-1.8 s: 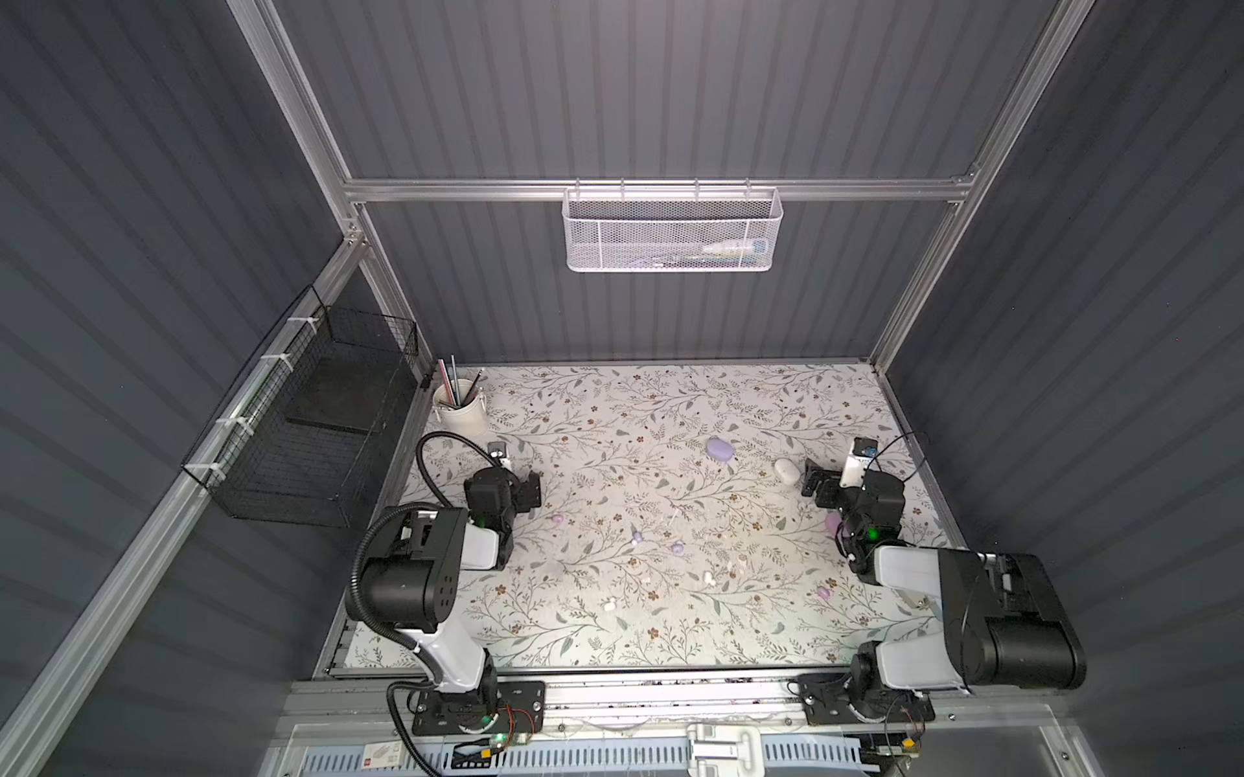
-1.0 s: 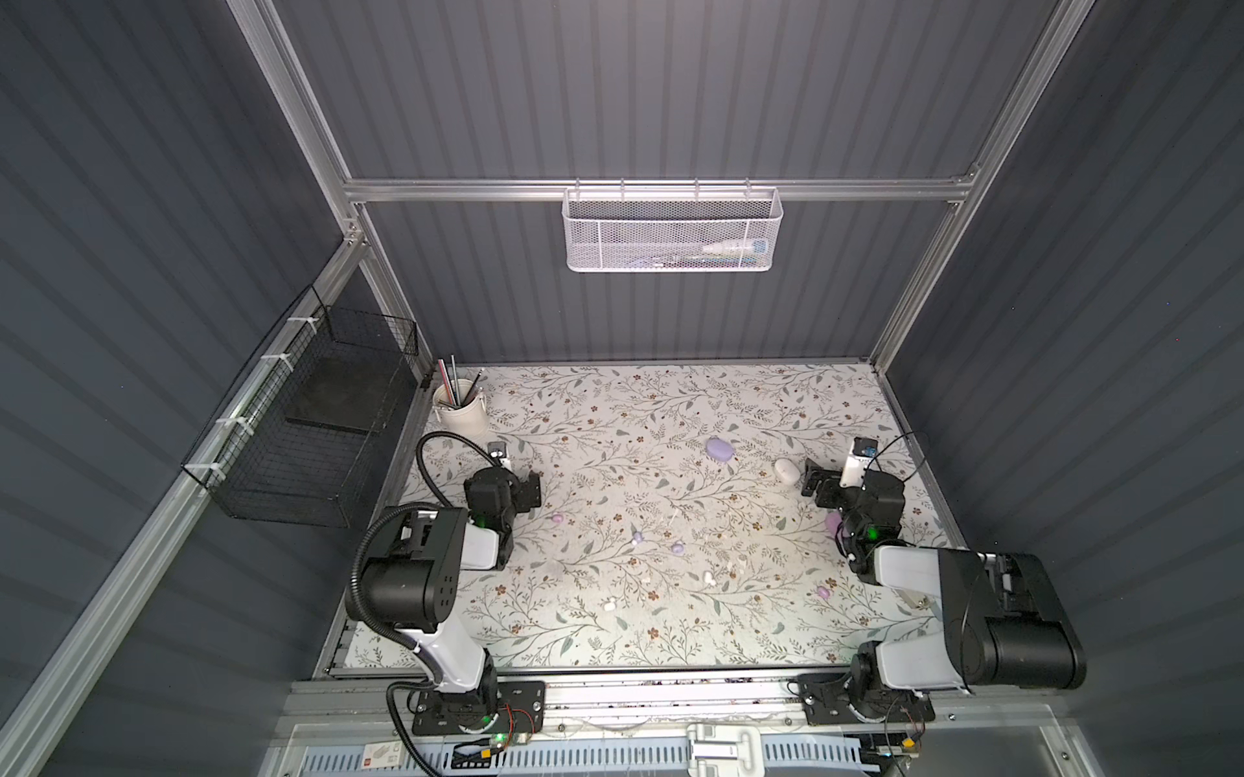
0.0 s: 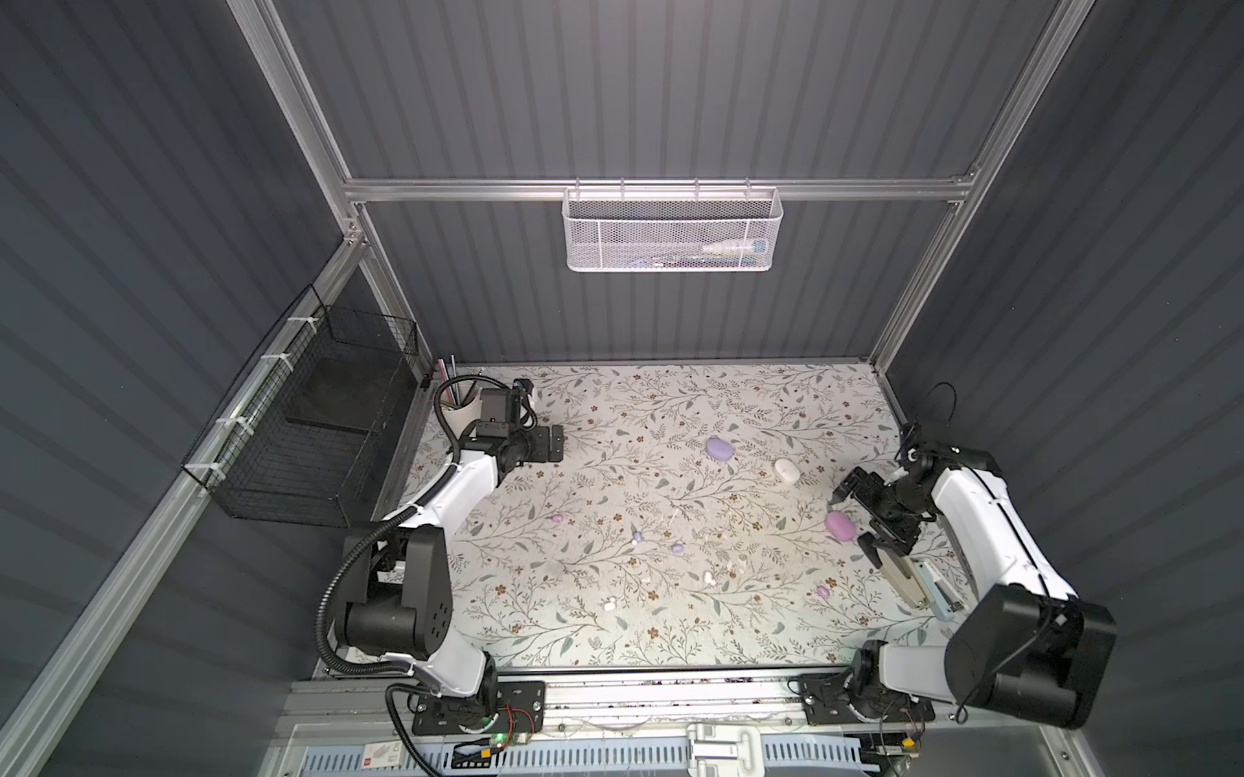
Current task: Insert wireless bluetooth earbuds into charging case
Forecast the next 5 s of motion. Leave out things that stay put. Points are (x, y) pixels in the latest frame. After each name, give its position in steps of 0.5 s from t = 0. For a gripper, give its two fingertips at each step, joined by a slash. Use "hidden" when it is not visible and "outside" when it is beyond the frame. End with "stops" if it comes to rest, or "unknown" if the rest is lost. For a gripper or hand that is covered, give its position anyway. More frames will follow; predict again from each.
pink charging case: (840, 526) (840, 526) (840, 526) (839, 526) (834, 524) (829, 523) (780, 501) (736, 484) (720, 481) (712, 480) (708, 480)
left gripper: (562, 427)/(562, 458) (568, 428)/(566, 461) (573, 429)/(570, 462) (575, 428)/(570, 461) (581, 432)/(574, 463) (588, 436)/(578, 466) (633, 465)/(637, 487) (674, 487)/(690, 505) (690, 488)/(707, 506) (700, 485)/(716, 502) (706, 483)/(719, 499)
right gripper: (867, 548)/(832, 499) (864, 543)/(828, 497) (860, 540)/(824, 497) (856, 540)/(823, 502) (847, 539)/(817, 506) (839, 538)/(812, 510) (792, 513)/(761, 493) (750, 490)/(715, 478) (733, 485)/(700, 475) (725, 484)/(697, 473) (721, 484)/(696, 472)

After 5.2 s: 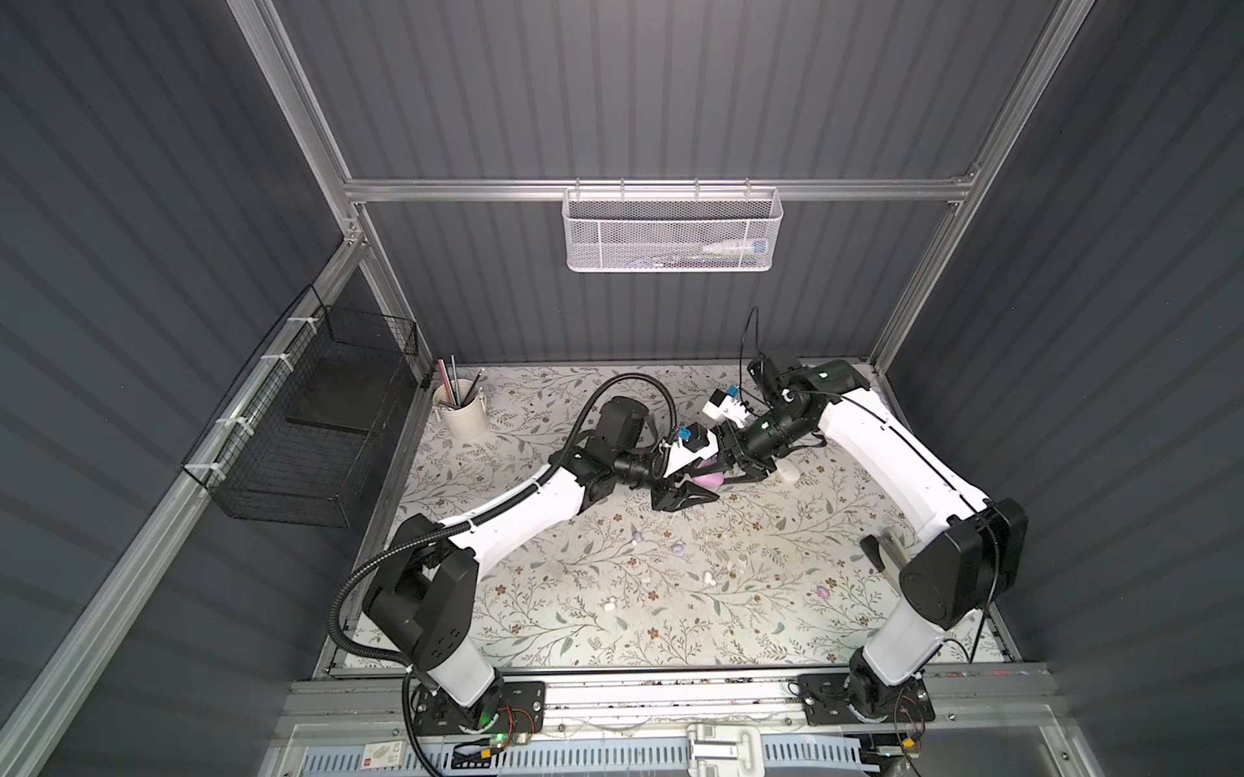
right gripper: (721, 484)/(696, 472) (721, 484)/(696, 472) (723, 486)/(694, 472) (725, 489)/(698, 470) (732, 493)/(716, 476) (736, 499)/(729, 491) (725, 507)/(716, 499) (726, 499)/(717, 491) (730, 487)/(722, 478) (733, 484)/(723, 474) (723, 506)/(713, 498)

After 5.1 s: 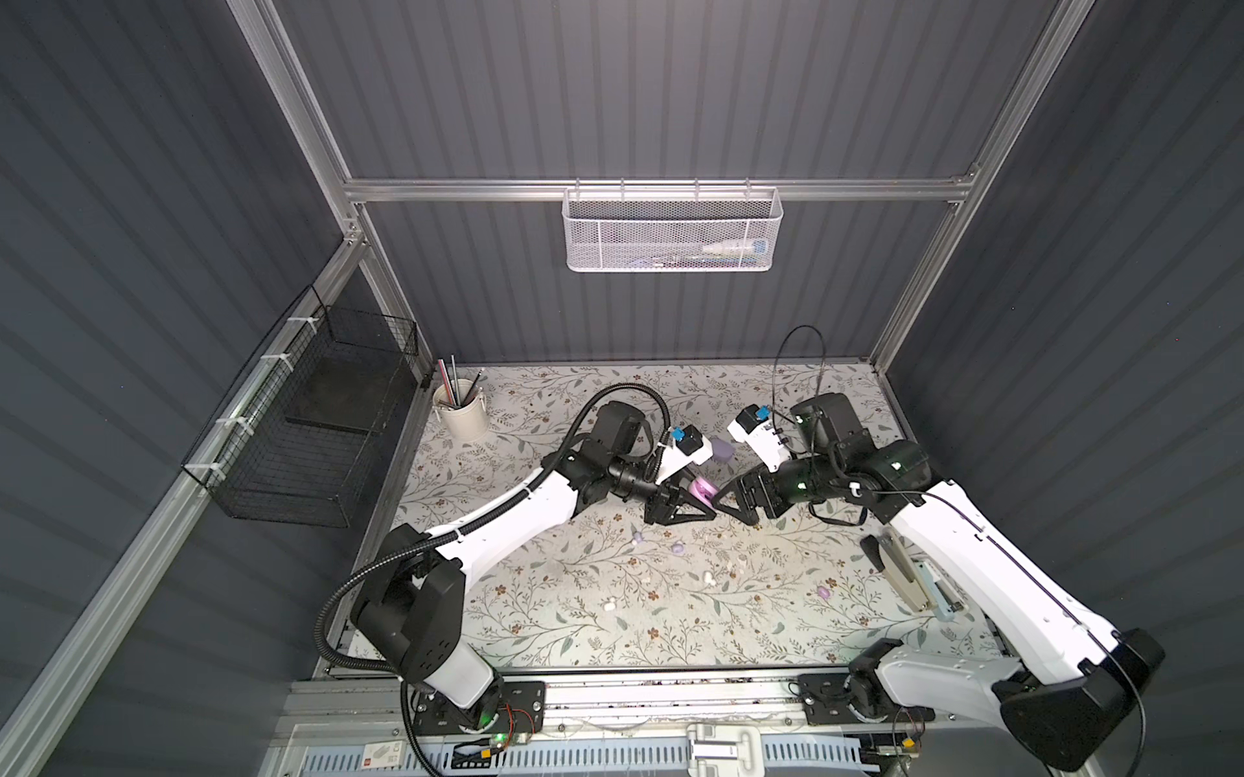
pink charging case: (704, 491) (709, 484) (707, 484) (704, 484) (704, 487) (692, 478) (680, 468) stops
pink earbud: (822, 592) (822, 592) (822, 592) (822, 592) (822, 592) (822, 592) (822, 592) (821, 592) (807, 590) (787, 586) (783, 584)
left gripper: (707, 497)/(715, 517) (707, 496)/(715, 515) (705, 497)/(713, 517) (704, 498)/(712, 519) (702, 498)/(712, 519) (693, 490)/(700, 509) (684, 480)/(690, 495) stops
right gripper: (721, 509)/(711, 501) (728, 483)/(718, 476) (723, 482)/(715, 474) (721, 484)/(712, 477) (724, 489)/(716, 481) (754, 511)/(741, 500) (833, 589)/(786, 556) (832, 596)/(787, 560) (812, 597)/(769, 560) (792, 592)/(750, 557) (796, 586)/(755, 561)

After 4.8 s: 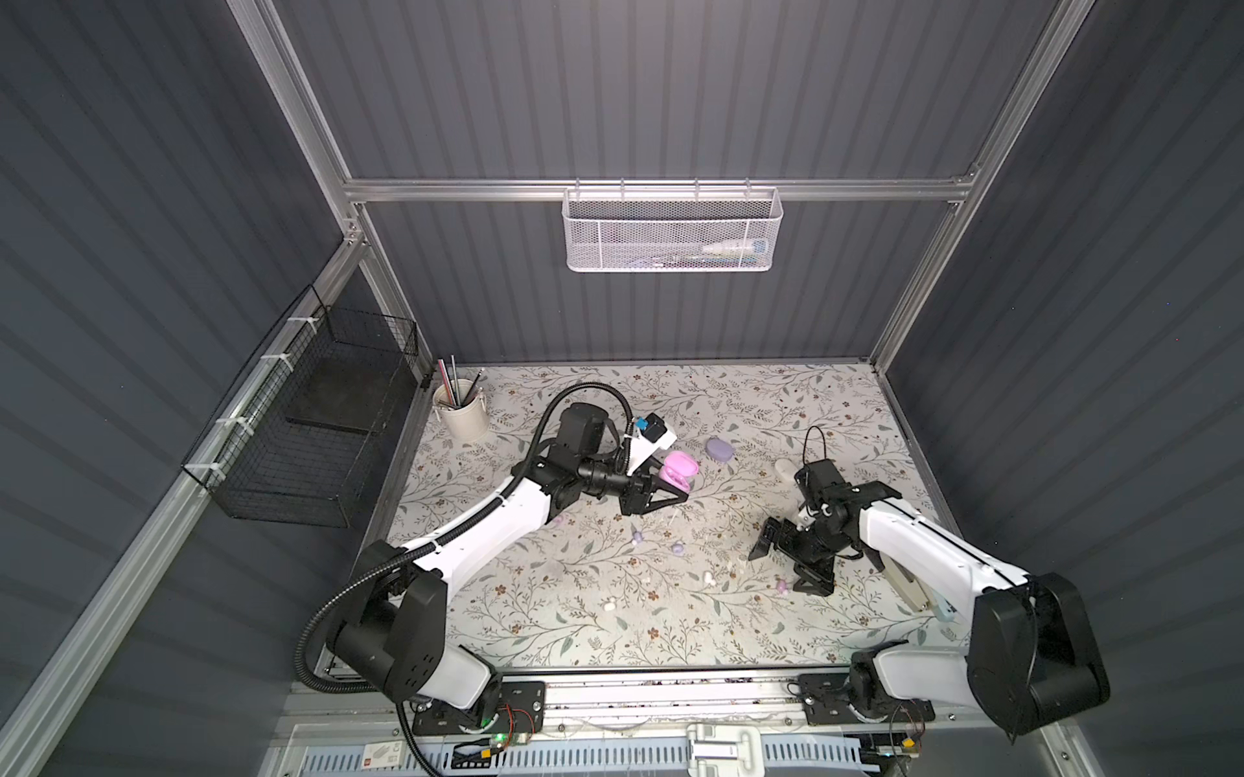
pink charging case: (678, 470) (678, 470) (678, 471) (678, 472) (679, 470) (686, 465) (700, 463) (714, 461) (720, 459) stops
pink earbud: (783, 585) (781, 583) (783, 584) (784, 585) (785, 587) hidden hidden (727, 464) stops
left gripper: (682, 482)/(688, 499) (682, 482)/(688, 499) (682, 483)/(687, 500) (682, 484)/(686, 501) (683, 481)/(687, 499) (690, 477)/(694, 494) (704, 476)/(710, 492) (718, 475)/(726, 490) (724, 473)/(734, 489) stops
right gripper: (795, 589)/(750, 557) (797, 581)/(764, 567) (793, 584)/(769, 575) (790, 587)/(774, 580) (781, 573)/(772, 568) (762, 538)/(759, 534) (748, 508)/(745, 504) (734, 478)/(732, 474) (728, 464)/(726, 461) stops

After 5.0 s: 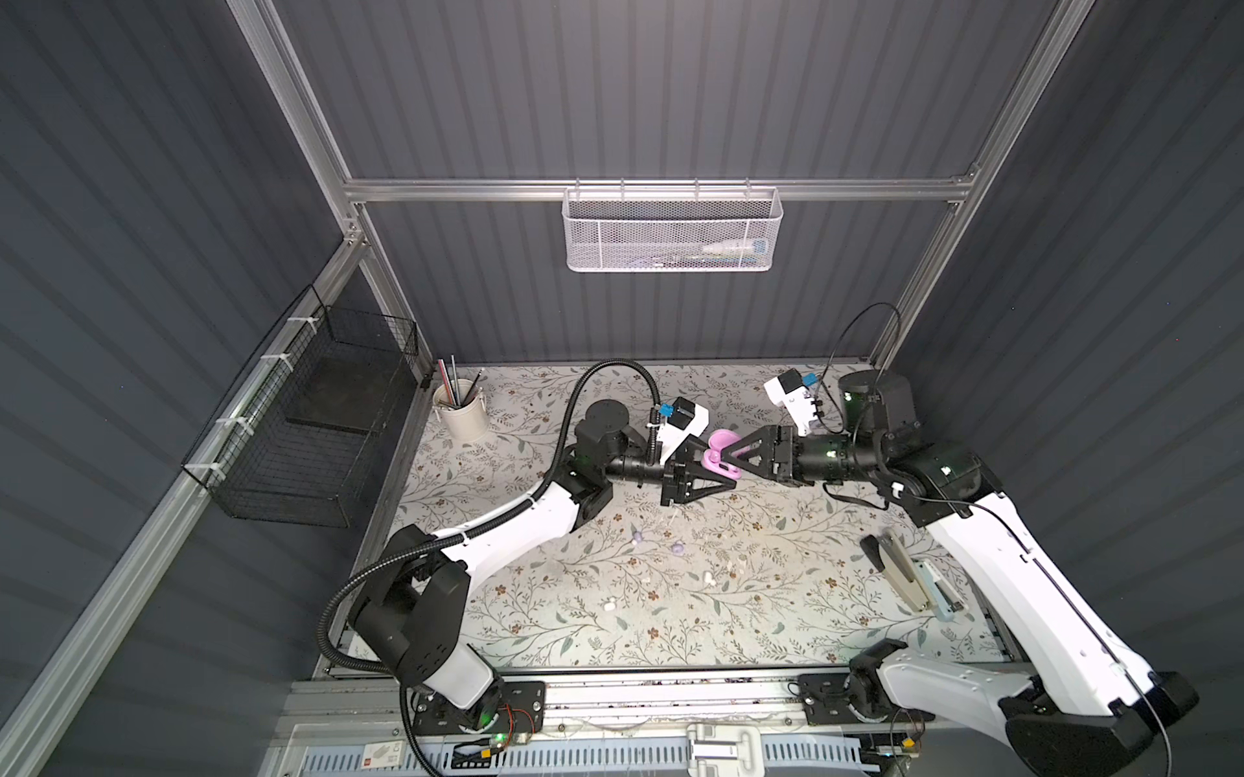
pink charging case: (723, 453) (706, 456) (645, 422) (592, 384) (566, 362) stops
pink earbud: (723, 460) (708, 464) (647, 431) (594, 392) (568, 371) stops
pink earbud: hidden hidden (554, 517) (554, 517) hidden hidden hidden (587, 505) hidden hidden hidden
left gripper: (727, 468)/(737, 486) (711, 470)/(720, 484) (651, 437)/(659, 448) (604, 397)/(610, 407) (580, 374)/(586, 382) stops
right gripper: (723, 458)/(721, 455) (721, 474)/(718, 466) (695, 522)/(690, 513) (630, 528)/(621, 514) (575, 529)/(564, 512) (555, 531)/(543, 512) (570, 528)/(560, 510) (591, 514)/(582, 498) (578, 510)/(569, 491) (579, 514)/(570, 496) (606, 507)/(598, 491)

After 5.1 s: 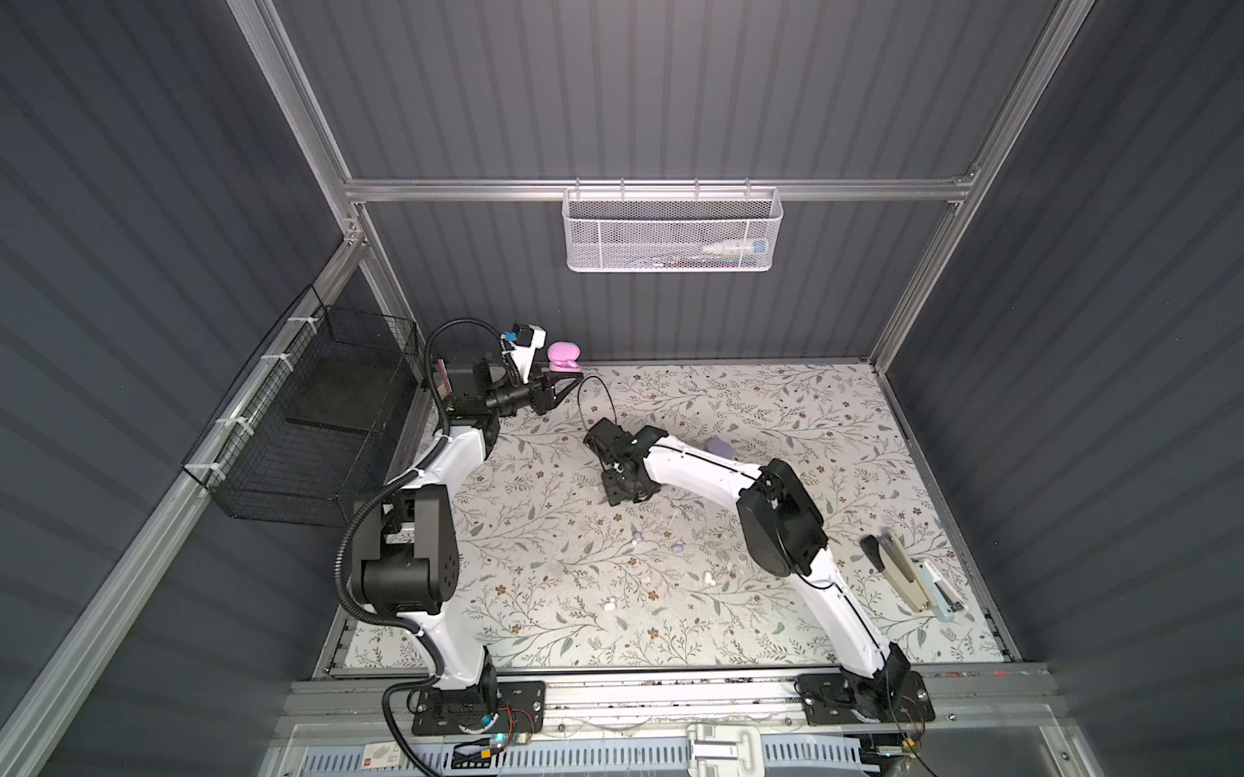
pink charging case: (562, 357) (563, 357) (564, 357) (564, 357) (564, 357) (564, 357) (564, 359) (564, 359) (564, 359) (579, 366) (605, 376)
pink earbud: (564, 367) (565, 367) (566, 367) (566, 367) (566, 367) (566, 367) (566, 369) (566, 369) (566, 369) (581, 375) (607, 386)
left gripper: (577, 369)/(583, 375) (577, 369)/(583, 376) (577, 369)/(583, 377) (577, 369)/(583, 377) (577, 369)/(583, 377) (577, 369)/(583, 377) (577, 370)/(583, 378) (577, 371)/(583, 379) (577, 371)/(583, 379) (592, 378)/(597, 386) (615, 389)/(621, 399)
right gripper: (612, 505)/(604, 490) (599, 495)/(591, 477) (591, 493)/(584, 474) (603, 497)/(596, 481) (614, 492)/(606, 478) (614, 486)/(606, 468) (609, 483)/(602, 470) (606, 483)/(601, 472) (606, 483)/(602, 475) (627, 474)/(623, 468) (662, 462)/(658, 456)

